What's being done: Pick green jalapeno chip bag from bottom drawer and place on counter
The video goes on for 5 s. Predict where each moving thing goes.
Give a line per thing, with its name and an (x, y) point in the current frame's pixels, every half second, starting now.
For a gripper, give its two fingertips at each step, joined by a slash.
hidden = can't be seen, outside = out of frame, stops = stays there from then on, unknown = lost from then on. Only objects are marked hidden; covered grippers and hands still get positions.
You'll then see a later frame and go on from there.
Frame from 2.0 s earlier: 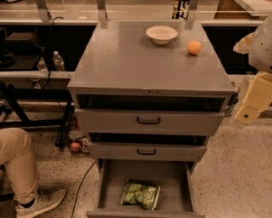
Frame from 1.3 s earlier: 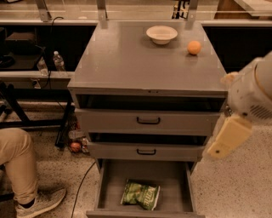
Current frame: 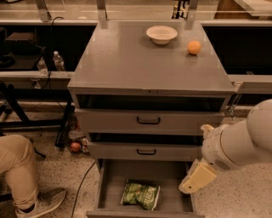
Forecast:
robot gripper with yellow fingers: (181, 189)/(202, 127) (175, 202)/(195, 144) (171, 203)/(191, 149) (171, 205)/(190, 158) (165, 207)/(185, 167) (159, 207)/(179, 172) (154, 206)/(174, 174) (151, 205)/(169, 174) (148, 203)/(165, 173) (144, 203)/(160, 174) (141, 204)/(156, 177)

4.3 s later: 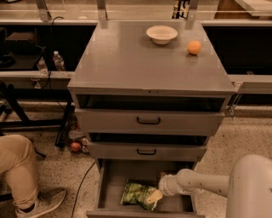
green jalapeno chip bag: (141, 195) (141, 195) (141, 195) (140, 195) (138, 195) (137, 194) (138, 190) (147, 188) (151, 188) (157, 183) (159, 179)
robot gripper with yellow fingers: (145, 202)/(162, 173) (142, 204)/(157, 176) (140, 205)/(154, 178) (139, 204)/(151, 181) (139, 199)/(146, 186) (139, 196)/(145, 187) (142, 192)/(146, 184) (152, 190)/(156, 183) (156, 191)/(161, 183) (163, 188)/(167, 180) (165, 185)/(169, 176)

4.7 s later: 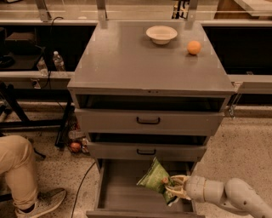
green jalapeno chip bag: (159, 181) (159, 178) (159, 168) (160, 153) (160, 143) (160, 136) (163, 121) (164, 102) (160, 74) (152, 48) (144, 43)
robot gripper with yellow fingers: (165, 187)/(170, 178) (165, 184)/(169, 175) (166, 174)/(171, 165) (168, 159)/(172, 149) (168, 150)/(172, 140) (169, 145)/(172, 133) (172, 129)/(175, 118) (174, 109)/(177, 97) (169, 81)/(171, 69) (160, 54)/(163, 42) (151, 49)/(155, 36)

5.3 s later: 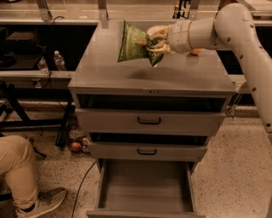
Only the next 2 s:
green jalapeno chip bag: (140, 45) (140, 46) (141, 49) (142, 51) (143, 53)
robot gripper with yellow fingers: (147, 49)/(151, 37) (147, 50)/(151, 39) (147, 52)/(151, 40) (149, 60)/(154, 29) (151, 69)/(157, 19)

